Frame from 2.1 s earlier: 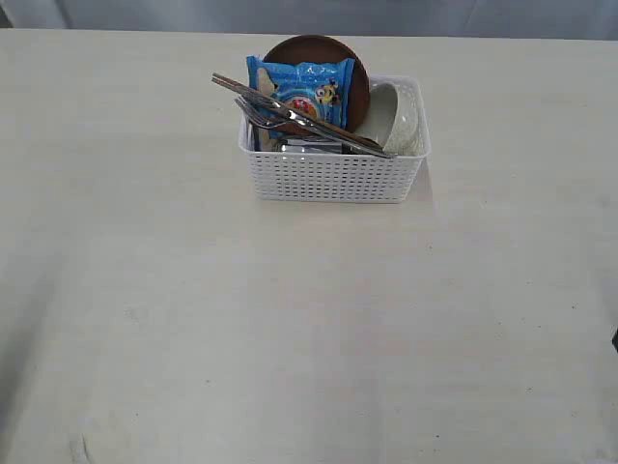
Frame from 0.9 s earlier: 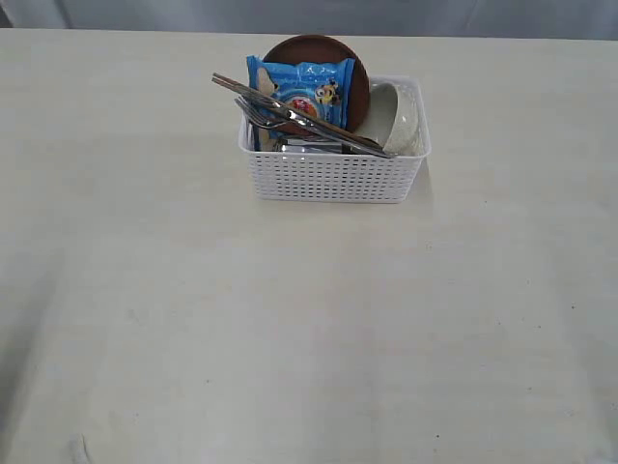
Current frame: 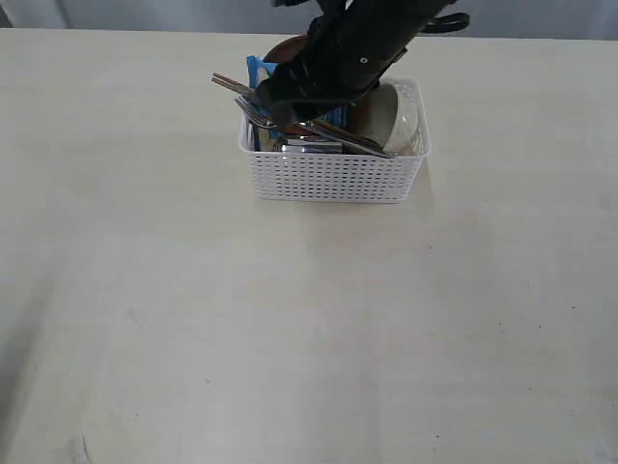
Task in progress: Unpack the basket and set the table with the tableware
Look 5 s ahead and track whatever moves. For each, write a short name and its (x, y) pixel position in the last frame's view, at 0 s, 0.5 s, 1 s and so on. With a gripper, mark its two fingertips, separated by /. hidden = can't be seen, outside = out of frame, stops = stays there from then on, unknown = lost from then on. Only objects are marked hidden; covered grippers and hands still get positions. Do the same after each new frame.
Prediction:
metal fork: (307, 129) (307, 129) (288, 135) (264, 142) (239, 150) (237, 202) (241, 265) (244, 280) (250, 277) (252, 276) (233, 297)
robot's right gripper: (277, 125)/(319, 108) (294, 152)/(326, 123) (313, 146)/(315, 144) (306, 113)/(307, 112) (226, 128)/(228, 128) (236, 240)/(238, 239) (267, 283)/(268, 282) (245, 275)/(252, 272) (232, 275)/(266, 260) (232, 277)/(265, 263) (242, 282)/(247, 280)

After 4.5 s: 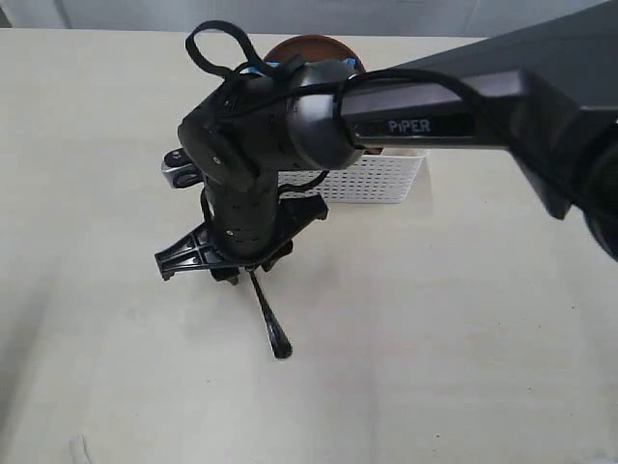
metal fork: (252, 276) (233, 297) (213, 318) (205, 308) (209, 296) stops
metal table knife: hidden hidden hidden hidden hidden hidden (302, 119) (302, 119) (302, 119) (303, 107) (303, 89)
wooden chopstick: hidden hidden (298, 111) (298, 111) (298, 111) (298, 111) (298, 111) (298, 111) (298, 111) (301, 101) (304, 84)
shiny metal cup: hidden hidden hidden hidden hidden hidden (309, 151) (309, 151) (309, 151) (301, 150) (294, 149)
robot's right gripper: (232, 277)/(265, 263) (242, 282)/(247, 280) (211, 315)/(215, 315) (205, 297)/(210, 297) (210, 287)/(215, 287) (200, 284)/(237, 282) (235, 126)/(271, 112) (281, 127)/(311, 109) (273, 122)/(296, 100) (278, 106)/(286, 97) (274, 64)/(281, 57)

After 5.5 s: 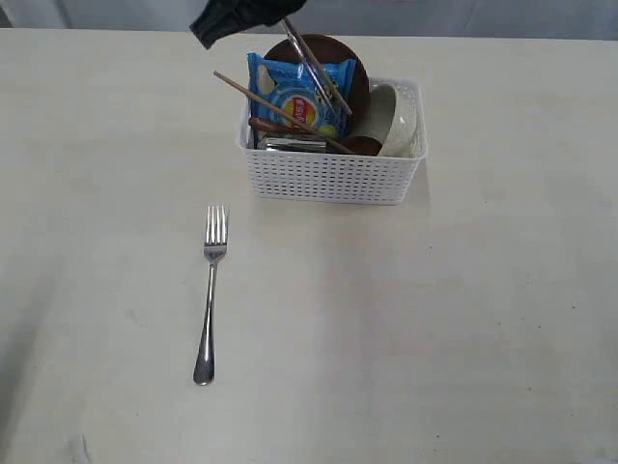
metal table knife: (299, 50) (297, 109) (268, 226) (304, 302) (314, 309) (312, 309) (316, 304) (317, 304) (300, 301) (235, 268) (167, 277)
wooden chopstick: (305, 46) (301, 98) (272, 213) (305, 289) (314, 295) (323, 290) (348, 282) (352, 280) stops
robot's right gripper: (268, 2)/outside (284, 3)/outside (229, 151)/(242, 149) (278, 259)/(288, 255) (285, 262)/(294, 258) (283, 267)/(307, 256) (294, 250)/(329, 230) (302, 320)/(334, 297) (312, 312)/(321, 306) (239, 272)/(251, 271) (157, 275)/(170, 276)

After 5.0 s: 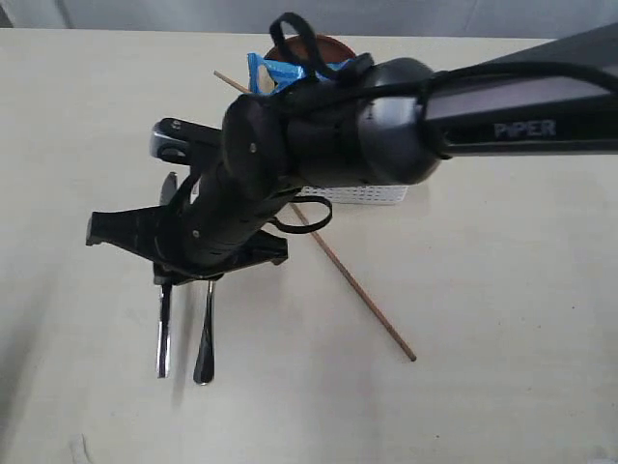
metal table knife: (167, 276) (167, 297) (180, 295) (184, 294) (188, 293) stops
robot's right gripper: (162, 276)/(175, 277) (160, 294)/(172, 296) (175, 290)/(187, 291) (175, 289)/(193, 290) (134, 256)/(171, 256) (215, 159)/(250, 153) (246, 101)/(271, 83) (262, 126)/(277, 107) (272, 112)/(272, 112) (263, 126)/(279, 105) (272, 111)/(275, 107)

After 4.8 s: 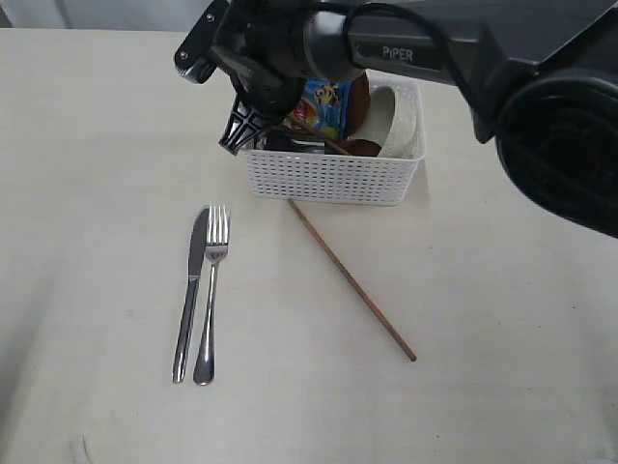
wooden chopstick: (288, 115) (295, 98) (297, 30) (368, 111) (380, 259) (374, 269) (369, 264) stops
shiny metal cup: (292, 149) (290, 149) (290, 149) (290, 149) hidden (290, 149) (290, 149) (290, 149) (290, 149) (292, 149) (310, 150)
robot's right gripper: (272, 113)/(276, 109) (265, 73)/(269, 68) outside (328, 74)/(334, 69) (343, 262)/(347, 257) (350, 242)/(354, 238) (328, 240)/(345, 227) (296, 224)/(321, 205) (260, 130)/(286, 114) (258, 145)/(281, 128) (269, 144)/(290, 124)

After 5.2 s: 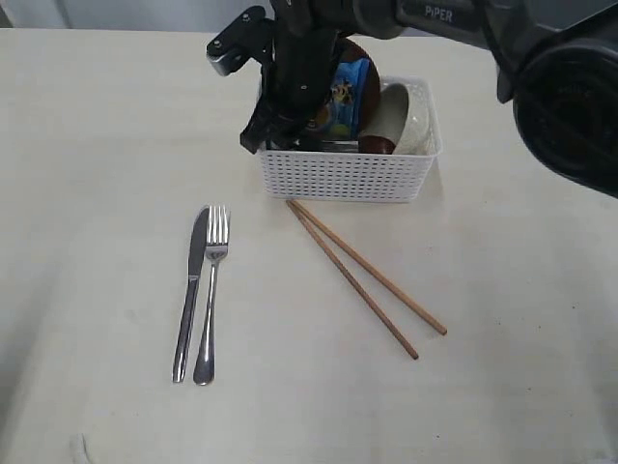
white plastic basket: (347, 141) (347, 141) (347, 141) (347, 142) (352, 143) (358, 144) (358, 144) (356, 143) (343, 136) (340, 131) (340, 124)
blue chips bag: (314, 101) (313, 101) (312, 101) (312, 102) (315, 104) (319, 106) (319, 106) (318, 104) (315, 95) (315, 89) (314, 80)
brown round plate: (325, 86) (325, 86) (325, 86) (326, 87) (328, 89) (332, 91) (332, 91) (332, 90) (331, 84) (330, 80) (334, 73)
dark wooden spoon: (329, 138) (329, 138) (329, 138) (330, 139) (333, 142) (338, 142) (338, 142) (336, 140) (328, 130) (324, 122) (324, 110)
shiny metal cup: (325, 152) (325, 152) (325, 152) (327, 152) (334, 154) (340, 155) (340, 155) (337, 153) (323, 145) (318, 137) (317, 125)
robot's right gripper: (279, 145)/(299, 124) (304, 129)/(304, 129) (300, 121)/(304, 116) (295, 156)/(319, 135) (292, 147)/(294, 146) (319, 114)/(319, 114) (338, 127)/(359, 106) (321, 106)/(334, 65) (316, 84)/(326, 44) (316, 94)/(323, 67) (321, 55)/(321, 55)

